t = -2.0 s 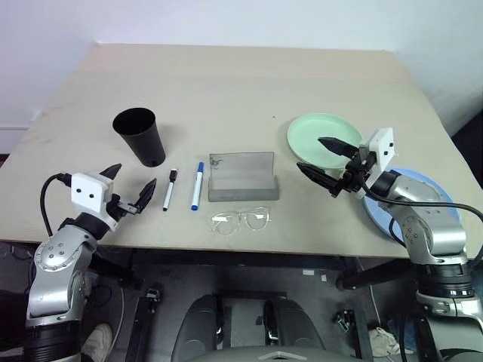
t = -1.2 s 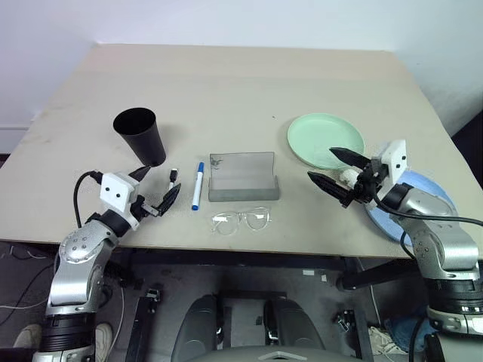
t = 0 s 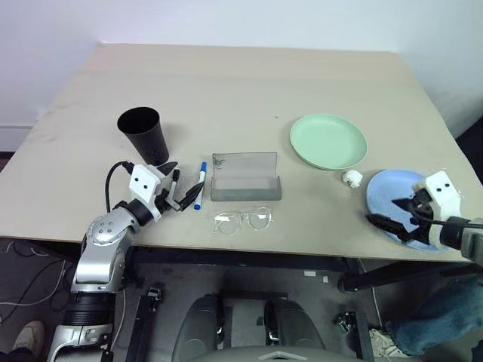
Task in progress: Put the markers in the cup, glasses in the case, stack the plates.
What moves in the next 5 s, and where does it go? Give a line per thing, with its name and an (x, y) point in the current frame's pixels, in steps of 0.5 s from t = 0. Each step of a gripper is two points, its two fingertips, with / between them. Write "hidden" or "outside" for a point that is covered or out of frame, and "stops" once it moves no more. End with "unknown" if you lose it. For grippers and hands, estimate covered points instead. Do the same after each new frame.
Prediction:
blue plate: (414, 210) (415, 210) (415, 210) (411, 202) (413, 179) (398, 137) (340, 126) (320, 127) (321, 134) stops
left gripper: (177, 162)/(205, 181) (180, 161)/(206, 181) (180, 161)/(206, 181) (180, 163)/(205, 183) (179, 163)/(205, 184) (178, 161)/(204, 181) (177, 156)/(204, 176) (192, 165)/(215, 191) (194, 163)/(216, 189) stops
right gripper: (365, 216)/(392, 201) (365, 223)/(388, 210) (365, 224)/(383, 213) (373, 215)/(383, 209) (383, 188)/(389, 183) (373, 150)/(380, 145) (321, 138)/(328, 134) (294, 142)/(300, 136) (297, 147)/(301, 139) (294, 151)/(301, 135) (291, 155)/(302, 132)

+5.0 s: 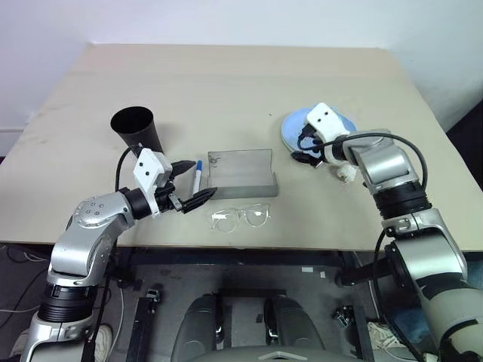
crumpled white tissue: (346, 173) (346, 173) (345, 173) (345, 172) (348, 140) (351, 105) (321, 128) (309, 140) (308, 144) stops
left gripper: (196, 162)/(217, 188) (196, 163)/(219, 189) (196, 164)/(219, 190) (196, 164)/(218, 191) (196, 165)/(218, 191) (196, 166)/(217, 192) (196, 168)/(217, 193) (195, 171)/(215, 197) (190, 172)/(209, 198) (178, 170)/(196, 199) (179, 173)/(194, 206)
right gripper: (291, 155)/(302, 132) (336, 155)/(353, 129) (346, 168)/(365, 148) (336, 176)/(350, 166) (339, 144)/(352, 136) (344, 110)/(355, 103) (313, 132)/(323, 125) (304, 136)/(320, 123) (302, 144)/(321, 122) (271, 191)/(276, 157) (236, 216)/(235, 181)

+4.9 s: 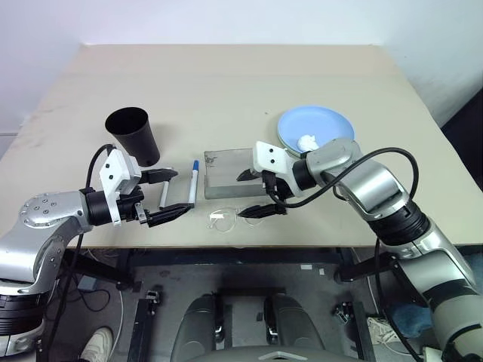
clear eyeglasses: (238, 216) (235, 217) (234, 218) (234, 218) (234, 218) (234, 216) (237, 211) (241, 184) (230, 145) (233, 165) (237, 183)
left gripper: (178, 173)/(194, 205) (181, 176)/(196, 208) (184, 179)/(198, 210) (186, 181)/(200, 213) (186, 181)/(201, 213) (187, 180)/(202, 211) (188, 180)/(203, 211) (189, 181)/(204, 211) (189, 185)/(205, 215) (186, 188)/(202, 217) (186, 188)/(202, 217)
right gripper: (237, 215)/(236, 179) (230, 220)/(231, 186) (229, 219)/(230, 192) (234, 222)/(232, 201) (232, 217)/(231, 205) (232, 211)/(232, 205) (238, 207)/(237, 202) (243, 179)/(243, 173) (230, 141)/(231, 136) (233, 161)/(233, 156) (235, 182)/(235, 177)

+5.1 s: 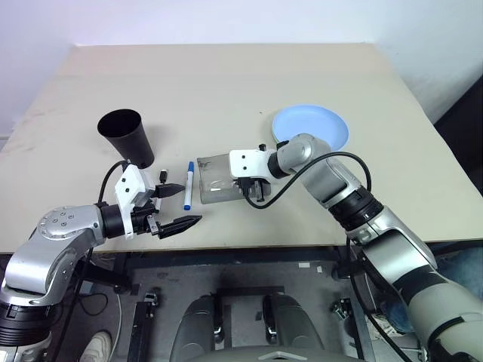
clear eyeglasses: (237, 186) (237, 190) (238, 194) (237, 197) (234, 198) (234, 200) hidden hidden hidden hidden hidden
gray glasses case: (233, 178) (235, 182) (237, 185) (237, 188) (233, 191) (232, 196) (232, 204) (232, 209) (232, 209) (236, 206) (236, 205)
left gripper: (186, 188)/(202, 217) (187, 187)/(203, 216) (188, 187)/(205, 216) (188, 187)/(205, 215) (188, 190)/(205, 218) (189, 191)/(205, 219) (174, 188)/(191, 219) (165, 187)/(182, 219) (175, 188)/(190, 219) (176, 187)/(192, 218) (178, 185)/(194, 215)
right gripper: (235, 185)/(235, 179) (232, 172)/(235, 161) (230, 159)/(235, 142) (232, 136)/(237, 123) (234, 155)/(236, 148) (228, 172)/(231, 168) (230, 186)/(232, 182) (229, 198)/(231, 194) (234, 206)/(235, 197) (236, 216)/(237, 186) (237, 216)/(238, 188)

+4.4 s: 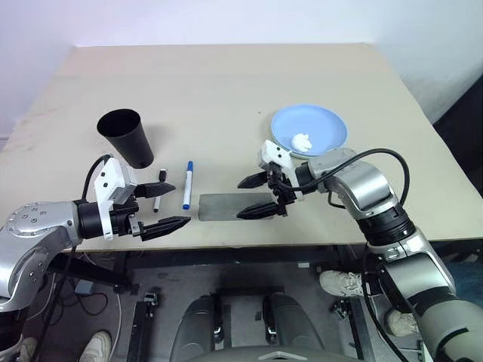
gray glasses case: (236, 207) (236, 205) (236, 203) (233, 171) (234, 149) (236, 151) (236, 151) (241, 151) (244, 151) (249, 151) (250, 151)
left gripper: (176, 188)/(192, 218) (177, 185)/(194, 215) (179, 183)/(195, 212) (179, 182)/(195, 211) (178, 183)/(195, 210) (178, 183)/(195, 210) (173, 180)/(192, 206) (149, 163)/(178, 179) (116, 163)/(155, 168) (117, 164)/(157, 166) (127, 173)/(165, 175)
right gripper: (236, 216)/(237, 186) (237, 216)/(238, 188) (237, 216)/(239, 189) (234, 184)/(240, 158) (234, 162)/(240, 139) (232, 160)/(238, 138) (224, 114)/(239, 92) (247, 117)/(262, 91) (284, 138)/(298, 112) (290, 156)/(296, 121) (283, 159)/(288, 121)

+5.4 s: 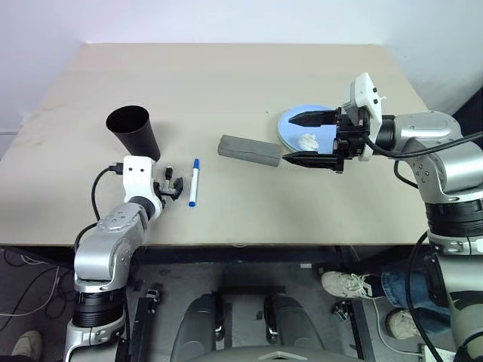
black-capped marker: (167, 186) (167, 186) (160, 186) (157, 186) (153, 188) (148, 189) (145, 196) (160, 173) (162, 102) (124, 52) (115, 71)
left gripper: (145, 179)/(180, 179) (159, 185)/(171, 185) (155, 187)/(162, 187) (146, 183)/(170, 184) (142, 184)/(163, 185) (140, 186)/(152, 186) (141, 192)/(148, 194) (158, 170)/(165, 174) (159, 100)/(167, 103) (120, 51)/(130, 52) (111, 69)/(120, 69)

